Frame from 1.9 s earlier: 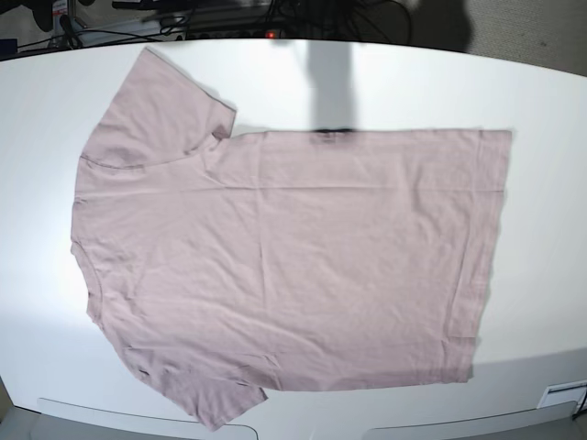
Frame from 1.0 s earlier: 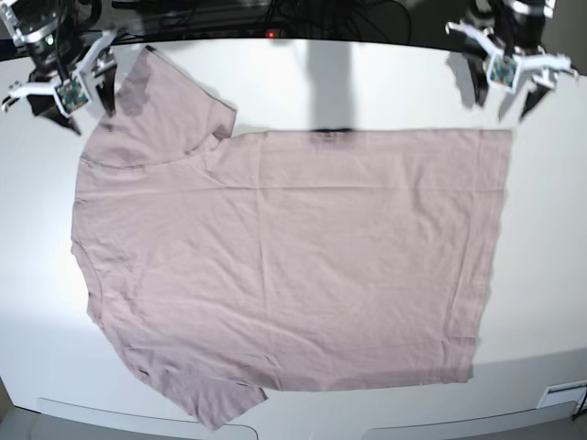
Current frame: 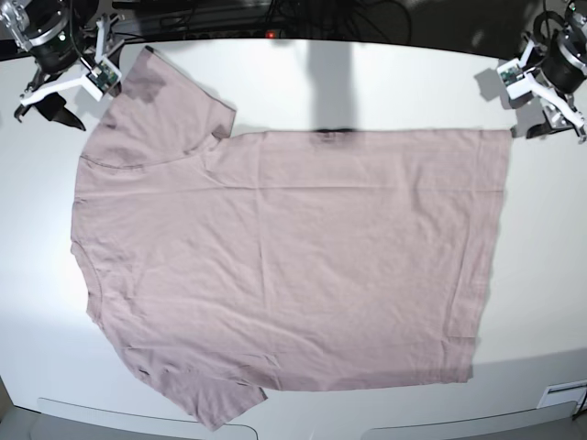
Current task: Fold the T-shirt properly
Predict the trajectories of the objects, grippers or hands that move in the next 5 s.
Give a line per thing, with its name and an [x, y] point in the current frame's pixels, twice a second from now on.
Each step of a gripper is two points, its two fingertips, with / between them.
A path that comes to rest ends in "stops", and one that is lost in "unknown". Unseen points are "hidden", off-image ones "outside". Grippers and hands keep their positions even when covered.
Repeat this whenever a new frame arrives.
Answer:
robot's left gripper: [526, 136]/[513, 107] [496, 132]/[487, 104] [498, 137]/[491, 110] [505, 123]/[503, 97] [496, 115]/[493, 87] [488, 133]/[483, 106] [490, 114]/[489, 113] [492, 115]/[491, 114] [481, 112]/[481, 111] stops
robot's right gripper: [117, 86]/[90, 119] [117, 86]/[90, 119] [117, 86]/[90, 119] [116, 86]/[88, 119] [112, 85]/[85, 118] [113, 86]/[85, 119] [120, 96]/[91, 130] [121, 57]/[94, 92] [133, 49]/[105, 87] [177, 37]/[153, 76] [174, 43]/[148, 80]

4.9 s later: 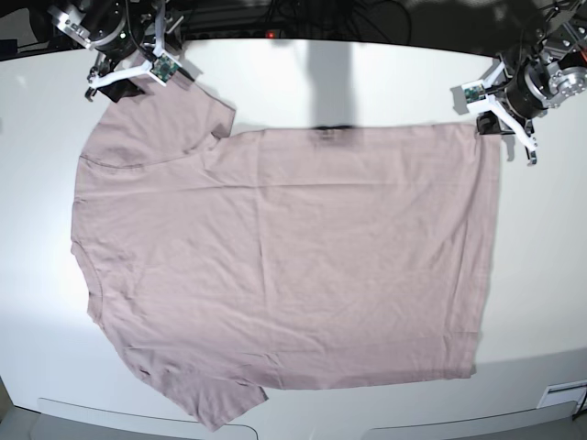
pink T-shirt: [271, 247] [271, 247] [271, 247] [271, 247] [271, 247] [270, 242] [270, 241] [269, 243] [268, 250] [266, 258] [266, 264]
robot's left gripper: [481, 112]/[481, 111] [481, 112]/[481, 111] [481, 112]/[481, 111] [481, 112]/[481, 111] [481, 112]/[481, 111] [482, 112]/[482, 111] [485, 116]/[485, 115] [488, 134]/[488, 133] [491, 170]/[490, 169] [494, 205]/[494, 204] [474, 211]/[473, 210]
robot's right gripper: [175, 45]/[149, 82] [165, 52]/[138, 86] [141, 43]/[121, 78] [139, 48]/[138, 50] [138, 49]/[138, 50] [140, 52]/[140, 54] [148, 71]/[147, 72] [129, 96]/[128, 98] [128, 138]/[127, 140] [127, 166]/[125, 168] [127, 209]/[126, 210]

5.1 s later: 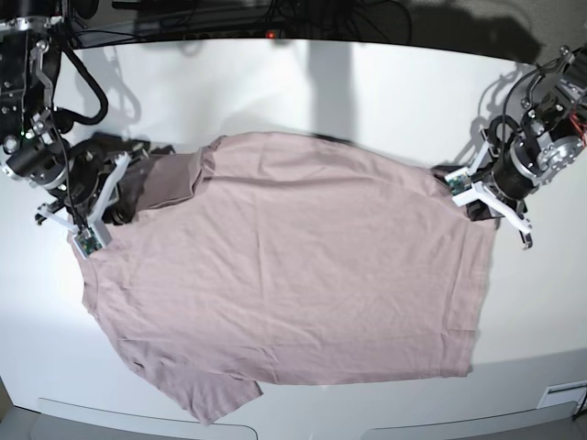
pink T-shirt: [266, 265] [267, 275] [266, 283] [266, 288] stops
robot's left gripper: [472, 216]/[472, 215] [492, 220]/[491, 219] [496, 223]/[495, 222] [497, 254]/[497, 253] [487, 239]/[486, 238] [489, 252]/[488, 252] [486, 262]/[483, 256] [492, 283]/[482, 270] [465, 265]/[452, 252] [458, 229]/[445, 218] [461, 230]/[448, 218]
robot's right gripper: [129, 219]/[127, 220] [128, 232]/[127, 233] [114, 252]/[113, 253] [112, 268]/[110, 269] [109, 278]/[108, 279] [117, 281]/[116, 282] [139, 284]/[138, 285] [139, 281]/[137, 282] [138, 285]/[137, 286] [138, 286]/[137, 286] [132, 298]/[130, 299]

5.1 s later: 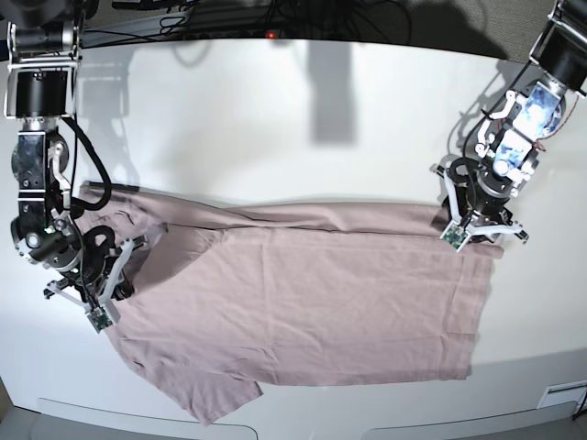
pink T-shirt: [268, 291] [268, 291] [268, 291] [268, 291] [268, 287] [266, 276] [265, 267] [265, 267] [265, 266] [266, 260] [268, 245]
robot's left gripper: [460, 230]/[448, 218] [461, 230]/[448, 218] [461, 229]/[449, 217] [460, 219]/[447, 208] [461, 216]/[448, 204] [474, 195]/[462, 182] [494, 181]/[482, 169] [488, 232]/[471, 224] [470, 206]/[454, 200] [468, 186]/[452, 180] [471, 155]/[456, 149]
robot's right gripper: [132, 295]/[130, 296] [130, 341]/[104, 356] [133, 309]/[108, 321] [143, 220]/[120, 230] [127, 204]/[104, 216] [127, 180]/[104, 194] [132, 159]/[109, 174] [132, 161]/[109, 176] [132, 162]/[109, 176] [133, 159]/[109, 173] [127, 132]/[104, 147]

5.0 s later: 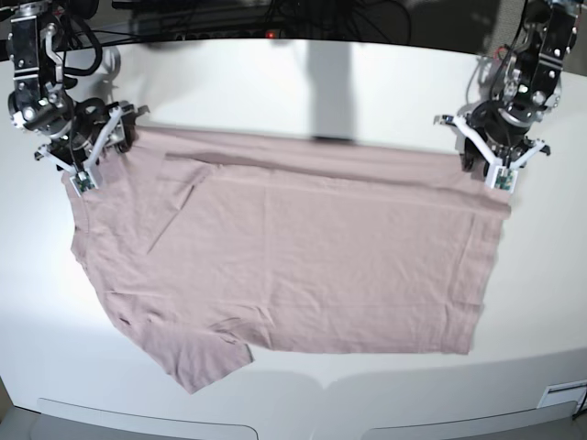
pink T-shirt: [268, 245] [273, 213] [277, 204] [279, 199] [281, 197] [281, 196] [282, 191] [284, 181] [285, 177] stops
robot's left gripper: [471, 155]/[456, 149] [482, 107]/[466, 101] [479, 93]/[463, 87] [481, 85]/[465, 78] [481, 86]/[465, 79] [479, 85]/[463, 78] [478, 76]/[461, 70] [479, 63]/[463, 56] [480, 58]/[463, 51] [480, 73]/[463, 65] [480, 76]/[463, 68]
robot's right gripper: [127, 132]/[104, 147] [105, 105]/[82, 119] [116, 96]/[92, 111] [95, 78]/[70, 91] [125, 129]/[99, 139] [133, 97]/[108, 108] [133, 78]/[109, 89] [134, 64]/[109, 77] [132, 49]/[107, 62] [132, 66]/[106, 81] [132, 75]/[106, 90]

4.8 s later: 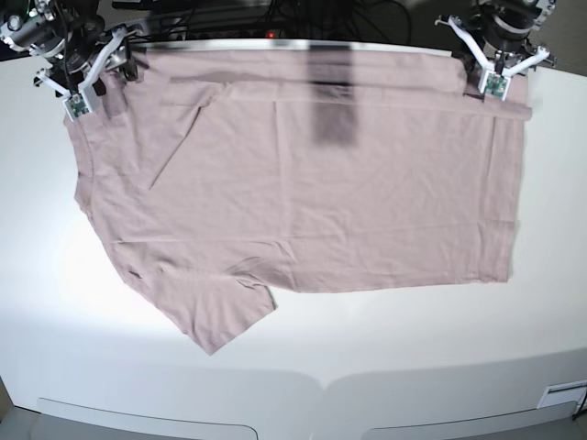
robot's left gripper: [478, 71]/[462, 63] [493, 92]/[475, 83] [567, 221]/[547, 220] [518, 247]/[497, 240] [524, 277]/[492, 269] [517, 279]/[490, 280] [499, 259]/[474, 262] [486, 263]/[461, 265] [474, 267]/[473, 267] [472, 287]/[471, 287] [472, 285]/[471, 285]
robot's right gripper: [132, 72]/[106, 87] [135, 83]/[108, 97] [131, 133]/[103, 146] [136, 135]/[109, 147] [134, 135]/[107, 148] [141, 164]/[114, 176] [142, 167]/[115, 179] [142, 169]/[115, 181] [134, 190]/[107, 201] [132, 248]/[106, 257] [123, 303]/[90, 307]

